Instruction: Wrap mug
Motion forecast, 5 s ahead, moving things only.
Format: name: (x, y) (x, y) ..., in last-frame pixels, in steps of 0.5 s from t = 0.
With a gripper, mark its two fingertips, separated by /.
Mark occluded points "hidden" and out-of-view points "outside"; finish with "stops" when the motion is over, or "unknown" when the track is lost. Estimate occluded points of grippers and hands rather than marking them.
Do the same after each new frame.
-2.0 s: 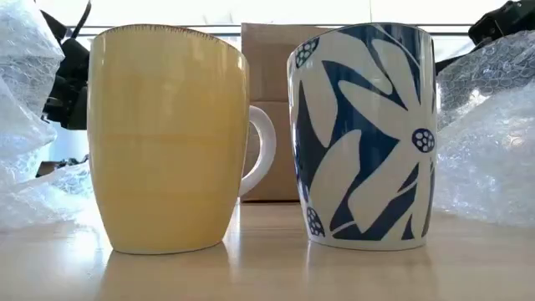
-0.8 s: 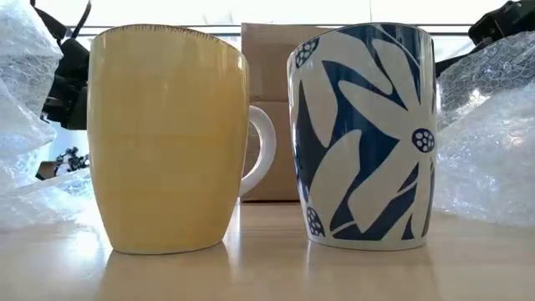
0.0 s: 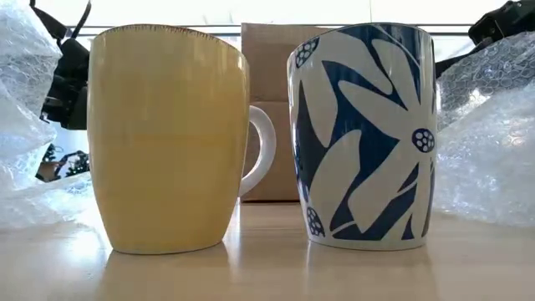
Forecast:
bubble wrap sheet: (25, 134) (25, 134) (25, 134) (25, 134) (25, 134) (25, 134) (25, 134) (25, 134) (23, 138) (25, 146) (31, 155)
left gripper: (130, 125)/(138, 122) (130, 125)/(138, 122) (134, 96)/(146, 90) (138, 79)/(155, 71) (130, 67)/(155, 59) (112, 61)/(142, 54) (93, 60)/(127, 54) (85, 53)/(118, 43) (58, 56)/(90, 45) (47, 96)/(77, 88) (58, 150)/(82, 150)
right gripper: (393, 105)/(401, 109) (393, 105)/(401, 109) (389, 88)/(397, 92) (385, 79)/(393, 84) (385, 82)/(395, 87) (377, 78)/(391, 85) (364, 67)/(382, 76) (340, 56)/(364, 65) (306, 49)/(335, 60) (266, 63)/(296, 75) (228, 93)/(252, 102)

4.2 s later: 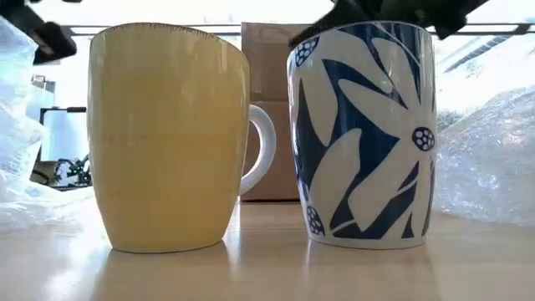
bubble wrap sheet: (21, 140) (27, 150) (33, 159) (39, 158) (81, 161) (104, 172) (108, 172) (121, 166) (140, 163) (146, 161) (147, 161)
cardboard box: (318, 113) (318, 113) (318, 113) (320, 113) (328, 113) (344, 114) stops
left gripper: (40, 64)/(74, 52) (51, 117)/(79, 113) (63, 171)/(84, 174) (70, 150)/(94, 158) (45, 135)/(72, 139) (13, 146)/(26, 146) (13, 157)/(26, 156) (4, 141)/(17, 140) (30, 107)/(43, 103) (91, 81)/(108, 70) (41, 74)/(84, 58)
right gripper: (289, 45)/(322, 59) (251, 75)/(278, 86) (213, 105)/(234, 113) (224, 164)/(242, 169) (246, 197)/(260, 205) (274, 177)/(292, 184) (247, 156)/(273, 164) (298, 177)/(332, 186) (352, 161)/(385, 170) (354, 141)/(383, 150) (352, 156)/(375, 164)

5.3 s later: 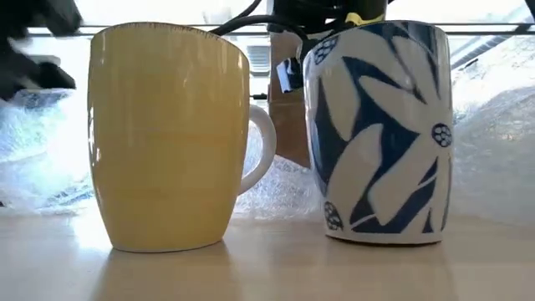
blue and white floral mug: (380, 132) (390, 130) (400, 125) (408, 119) (406, 130) (406, 155) (423, 163) (440, 171) (430, 164) (400, 147) hidden
bubble wrap sheet: (150, 163) (159, 171) (164, 177) (167, 180) (168, 180) (170, 180) (172, 180) stops
left gripper: (7, 99)/(74, 85) (130, 100)/(159, 90) (127, 101)/(159, 91) (127, 95)/(160, 85) (128, 86)/(160, 76) (124, 86)/(158, 76) (121, 82)/(155, 73) (118, 78)/(152, 70) (116, 83)/(149, 74) (113, 92)/(147, 83) (113, 95)/(146, 86)
right gripper: (355, 159)/(372, 166) (355, 161)/(368, 166) (350, 170)/(363, 175) (339, 176)/(353, 181) (326, 163)/(350, 169) (340, 141)/(373, 149) (376, 138)/(405, 144) (412, 135)/(438, 140) (426, 123)/(448, 129) (426, 106)/(442, 113) outside

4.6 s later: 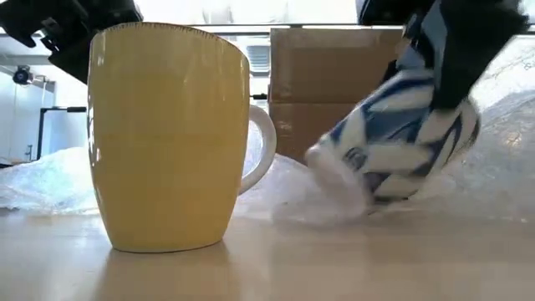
bubble wrap sheet: (176, 180) (176, 180) (176, 180) (176, 180) (176, 180) (173, 174) (159, 148) (146, 121) (140, 116) (150, 149) (165, 175)
left gripper: (113, 94)/(146, 85) (113, 95)/(146, 86) (113, 96)/(146, 87) (112, 98)/(146, 88) (115, 111)/(148, 102) (128, 145)/(159, 137) (119, 94)/(142, 89) (110, 43)/(124, 41) (116, 33)/(125, 32) (134, 74)/(145, 71) (109, 106)/(134, 103)
right gripper: (426, 102)/(441, 110) outside outside outside outside (433, 51)/(435, 62) (381, 48)/(376, 72) (330, 44)/(318, 81) (306, 95)/(294, 126) (323, 171)/(324, 178) (329, 179)/(340, 179)

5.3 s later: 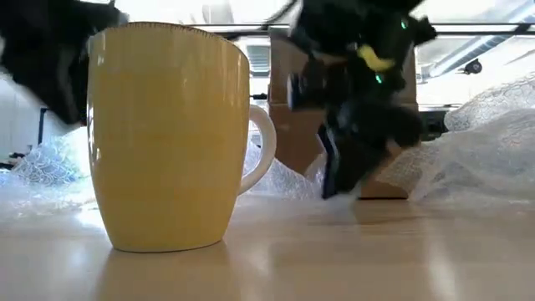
yellow mug: (171, 138) (171, 138) (171, 138) (171, 138) (171, 138) (178, 135) (165, 64) (156, 69) (161, 154) (153, 157) (153, 157)
bubble wrap sheet: (167, 180) (190, 183) (212, 187) (225, 193) (232, 200) (234, 203) stops
left gripper: (71, 127)/(109, 125) (76, 153)/(104, 150) (81, 178)/(100, 174) (76, 174)/(89, 169) (62, 150)/(73, 144) (29, 143)/(39, 136) (4, 139)/(8, 133) (0, 132)/(0, 126) (0, 125)/(0, 120) stops
right gripper: (324, 199)/(336, 194) (336, 201)/(347, 201) (348, 203)/(358, 209) (318, 160)/(314, 155) (261, 88)/(234, 61) (222, 76)/(203, 57) (197, 35)/(191, 32) (189, 49)/(181, 47) (191, 130)/(180, 125) (237, 75)/(245, 86) (375, 176)/(399, 182)

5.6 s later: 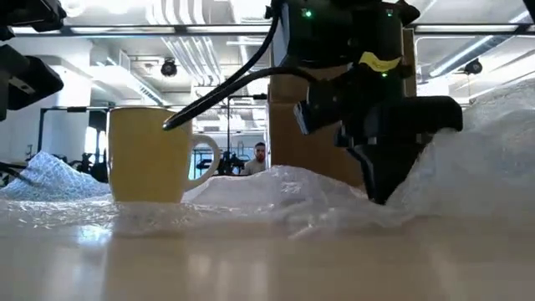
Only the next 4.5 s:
bubble wrap sheet: (236, 197) (186, 162) (143, 138) (132, 147) (126, 142) (123, 141) (121, 139) (115, 142) (117, 148) (118, 150)
left gripper: (0, 125)/(4, 120) (39, 94)/(51, 76) (74, 64)/(96, 43) (87, 65)/(118, 55) (94, 91)/(109, 77) (95, 97)/(109, 86) (99, 104)/(110, 95) (113, 99)/(122, 92) (104, 110)/(114, 105) (101, 112)/(111, 107)
right gripper: (371, 201)/(381, 205) (251, 106)/(260, 111) (168, 46)/(178, 51) (189, 95)/(206, 101) (162, 99)/(178, 101) (188, 99)/(198, 99) (151, 82)/(160, 84) (142, 117)/(152, 121) (142, 100)/(154, 104) (155, 88)/(167, 90)

